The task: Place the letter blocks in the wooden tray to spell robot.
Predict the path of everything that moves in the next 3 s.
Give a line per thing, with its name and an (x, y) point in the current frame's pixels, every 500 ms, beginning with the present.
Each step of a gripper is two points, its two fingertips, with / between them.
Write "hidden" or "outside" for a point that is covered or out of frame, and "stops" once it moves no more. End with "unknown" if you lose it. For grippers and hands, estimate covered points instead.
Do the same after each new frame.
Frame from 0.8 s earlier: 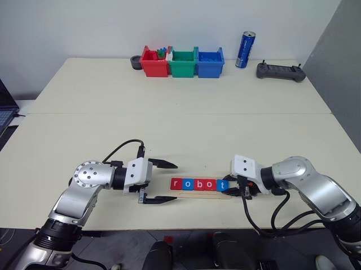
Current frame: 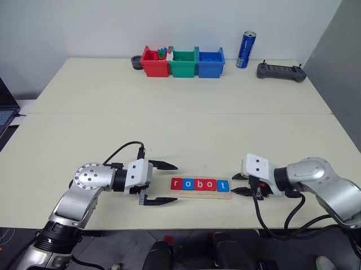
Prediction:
left gripper: (178, 169)/(178, 199) (176, 170)/(175, 200) (179, 169)/(179, 199) (178, 169)/(178, 199) (177, 169)/(177, 199) (174, 168)/(174, 198) (170, 168)/(171, 197)
right gripper: (232, 178)/(231, 190) (228, 187)/(228, 188) (223, 187)/(223, 189) (231, 188)/(230, 190) (226, 188)/(226, 190) (225, 184)/(224, 186) (226, 181)/(226, 183)

